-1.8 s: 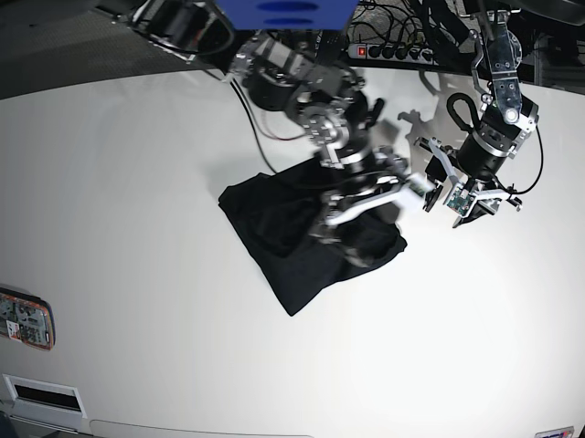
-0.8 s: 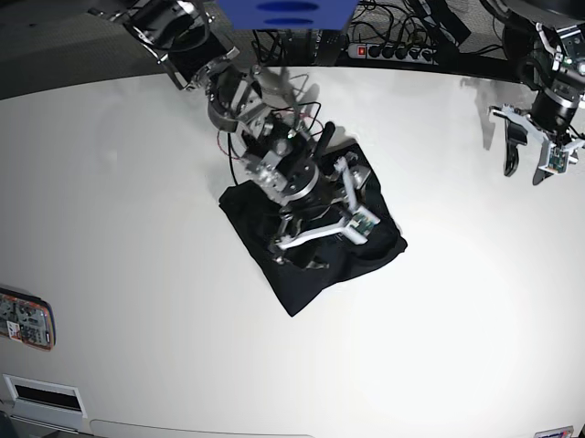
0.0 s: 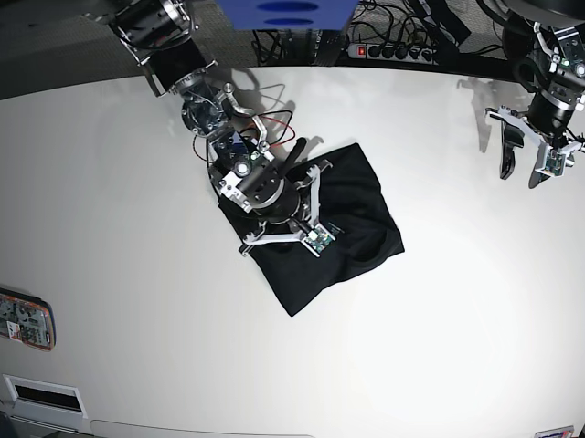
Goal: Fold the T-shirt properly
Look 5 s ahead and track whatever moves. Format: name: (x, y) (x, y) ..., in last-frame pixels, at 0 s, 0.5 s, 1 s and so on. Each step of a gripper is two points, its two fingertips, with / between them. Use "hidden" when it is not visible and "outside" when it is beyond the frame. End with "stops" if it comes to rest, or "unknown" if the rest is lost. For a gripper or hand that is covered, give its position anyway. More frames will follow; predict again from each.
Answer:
black T-shirt: (311, 224) (310, 223) (311, 220) (313, 215) (314, 210) stops
robot's left gripper: (531, 191)/(507, 183) (531, 191)/(506, 183) (532, 192)/(508, 184) (535, 194)/(510, 186) (495, 197)/(469, 187) (404, 187)/(379, 174) (387, 190)/(363, 178) (378, 195)/(377, 195) (342, 179)/(341, 179) (342, 179)/(341, 179) (368, 192)/(367, 192)
robot's right gripper: (292, 230)/(290, 232) (292, 203)/(290, 205) (331, 170)/(330, 172) (360, 147)/(340, 170) (339, 187)/(299, 219) (312, 297)/(265, 325) (291, 311)/(271, 320) (280, 312)/(279, 313) (300, 316)/(299, 316) (299, 303)/(298, 303) (279, 278)/(279, 278)

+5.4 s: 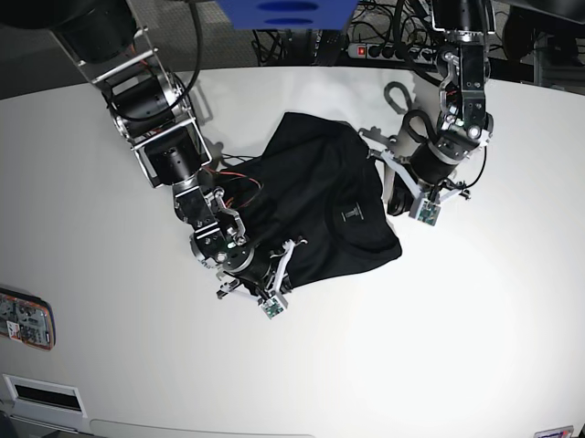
black T-shirt: (306, 204) (296, 208) (273, 214) (279, 209) (279, 209) (276, 207) (283, 199) (293, 191) (301, 184) stops
robot's left gripper: (392, 219)/(391, 219) (377, 255)/(377, 255) (330, 285)/(329, 285) (333, 337)/(332, 337) (330, 214)/(329, 214) (338, 221)/(337, 221) (347, 239)/(347, 239) (360, 251)/(359, 250) (385, 253)/(384, 252) (402, 221)/(402, 221) (442, 177)/(441, 177)
robot's right gripper: (268, 268)/(267, 268) (255, 268)/(255, 269) (205, 255)/(204, 255) (193, 240)/(193, 240) (192, 239)/(192, 240) (186, 225)/(186, 225) (196, 177)/(195, 177) (216, 138)/(216, 139) (180, 175)/(179, 175) (167, 257)/(166, 257) (105, 195)/(104, 196)

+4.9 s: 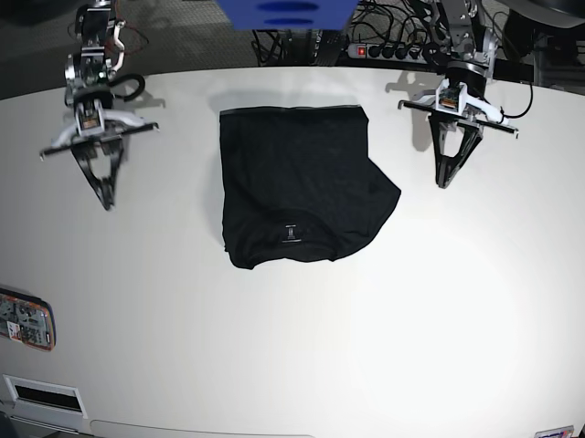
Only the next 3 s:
robot's left gripper: (438, 181)/(438, 181) (436, 130)/(435, 130) (378, 50)/(378, 50) (365, 29)/(365, 29) (396, 19)/(395, 18) (414, 47)/(413, 47) (392, 32)/(392, 31)
robot's right gripper: (109, 213)/(108, 213) (89, 149)/(88, 150) (68, 107)/(67, 107) (75, 54)/(74, 55) (90, 20)/(89, 20) (175, 8)/(174, 9) (197, 31)/(197, 32)

